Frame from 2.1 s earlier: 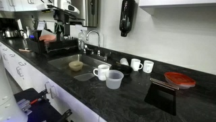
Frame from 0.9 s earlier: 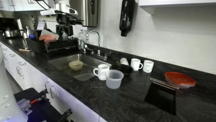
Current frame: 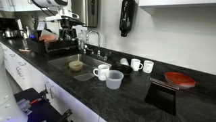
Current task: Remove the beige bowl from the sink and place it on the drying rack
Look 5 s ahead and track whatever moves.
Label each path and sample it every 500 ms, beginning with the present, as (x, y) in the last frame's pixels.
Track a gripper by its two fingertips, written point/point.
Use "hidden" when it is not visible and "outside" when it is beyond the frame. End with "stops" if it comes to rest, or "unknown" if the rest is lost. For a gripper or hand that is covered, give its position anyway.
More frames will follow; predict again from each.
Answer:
gripper: (73, 44)/(65, 44) (74, 44)/(66, 44) (74, 49)/(66, 48) (74, 49)/(66, 48) (76, 50)/(68, 49) (79, 56)/(72, 54) (79, 58)/(72, 56) (79, 59)/(73, 57) (81, 65)/(75, 62) (81, 70)/(75, 67) (80, 70)/(76, 68)

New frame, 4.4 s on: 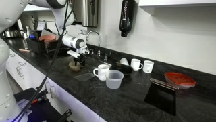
beige bowl: (76, 66) (75, 65) (75, 65) (74, 63) (72, 56) (70, 49) (68, 42) (63, 33) (59, 29) (57, 29) (57, 31)
gripper: (81, 69)/(76, 66) (80, 70)/(76, 68) (79, 70)/(78, 69) (79, 65)/(79, 65) (78, 60)/(78, 60) (76, 52)/(76, 52) (75, 43)/(74, 43) (71, 33)/(70, 33) (66, 28)/(66, 28) (64, 28)/(63, 29) (64, 30)/(64, 30)

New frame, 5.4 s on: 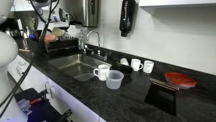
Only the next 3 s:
beige bowl: (59, 32) (61, 35) (61, 37) (62, 38) stops
gripper: (66, 31)/(66, 31) (68, 35)/(68, 35) (67, 38)/(67, 38) (67, 39)/(64, 40) (68, 37)/(61, 38) (69, 33)/(61, 33) (72, 33)/(64, 33)

